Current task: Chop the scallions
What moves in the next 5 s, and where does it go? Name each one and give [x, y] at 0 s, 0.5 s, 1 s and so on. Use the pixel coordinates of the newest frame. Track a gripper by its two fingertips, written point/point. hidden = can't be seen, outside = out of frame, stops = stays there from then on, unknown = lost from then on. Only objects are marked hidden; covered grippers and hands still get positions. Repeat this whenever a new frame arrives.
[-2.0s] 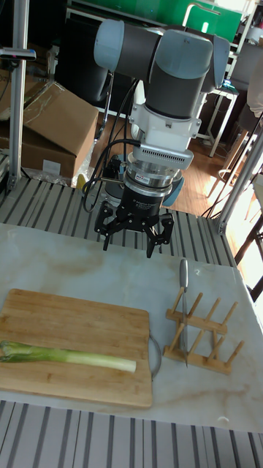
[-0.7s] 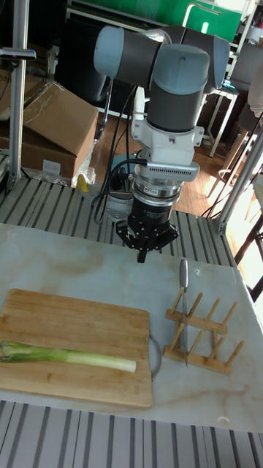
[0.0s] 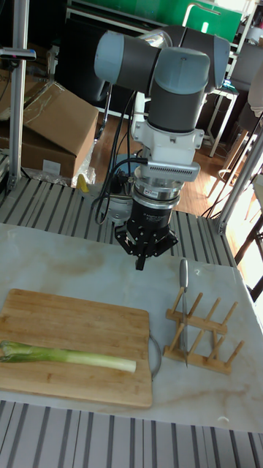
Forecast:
black two-finger gripper: [138, 269]/[141, 270] [131, 270]/[134, 270] [127, 268]/[130, 269] [127, 267]/[131, 268] [132, 268]/[135, 269] [136, 267]/[139, 268] [138, 268]/[141, 268] [139, 268]/[142, 268] [139, 267]/[143, 268] [150, 278]/[161, 280] [164, 291]/[178, 293]

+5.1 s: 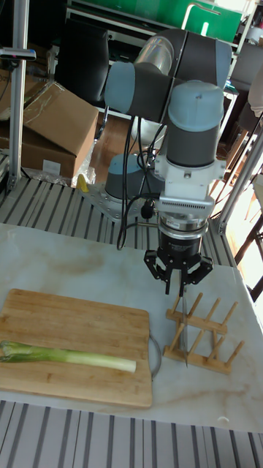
black two-finger gripper: [167, 294]/[181, 296] [169, 300]/[184, 303] [171, 303]/[185, 306] [173, 305]/[187, 308] [175, 306]/[189, 308] [175, 309]/[189, 311] [175, 313]/[189, 315] [176, 316]/[189, 317] [177, 317]/[190, 318] [177, 319]/[189, 320] [179, 319]/[189, 319]

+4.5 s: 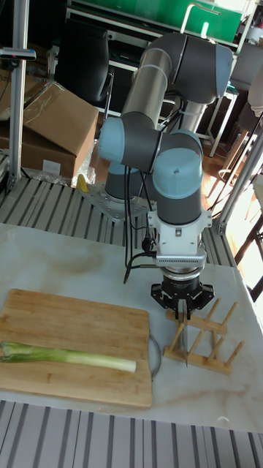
black two-finger gripper: [177, 319]/[189, 320] [179, 319]/[189, 319] [180, 318]/[189, 319] [180, 317]/[188, 318] [180, 319]/[188, 320] [181, 321]/[188, 321] [181, 321]/[189, 321] [181, 319]/[188, 320] stops

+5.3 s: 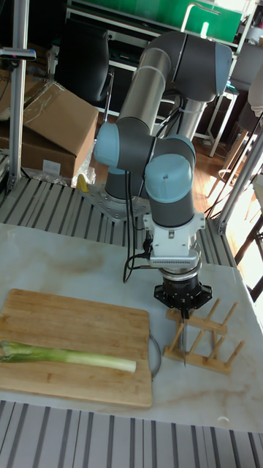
steel cleaver: [184, 310] [185, 305] [184, 300] [178, 294] [173, 287] [164, 287] [151, 296] [141, 303] [142, 305] [143, 307] [142, 314]
black two-finger gripper: [183, 318]/[187, 318] [184, 313]/[188, 313] [182, 306]/[186, 307] [176, 299]/[180, 299] [170, 291]/[174, 292] [161, 289]/[165, 289] [148, 294]/[152, 295] [138, 299]/[141, 300] [139, 301]/[142, 302] [140, 304]/[143, 305] [139, 311]/[142, 312]

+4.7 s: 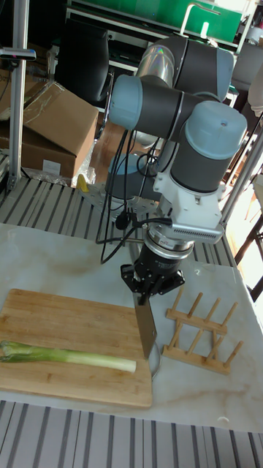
steel cleaver: [143, 308] [141, 319] [139, 330] [136, 338] [132, 342] [130, 342] [128, 341] [125, 344] [120, 347] [116, 351] [116, 351]
black two-finger gripper: [140, 304]/[143, 305] [138, 315]/[141, 316] [136, 326]/[139, 327] [131, 334]/[135, 334] [128, 337]/[132, 338] [127, 337]/[131, 338] [125, 336]/[129, 337] [122, 339]/[126, 340] [118, 344]/[122, 345] [115, 348]/[119, 349] [115, 349]/[119, 350]

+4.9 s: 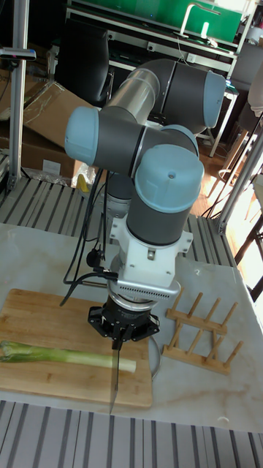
steel cleaver: [116, 351] [116, 350] [116, 350] [115, 351] [114, 352] [114, 353] [113, 354] stops
black two-finger gripper: [115, 349]/[119, 350] [115, 348]/[119, 349] [114, 348]/[118, 349] [113, 349]/[117, 349] [113, 350]/[117, 351] [112, 351]/[116, 352] [112, 352]/[116, 353] [111, 353]/[115, 353] stops

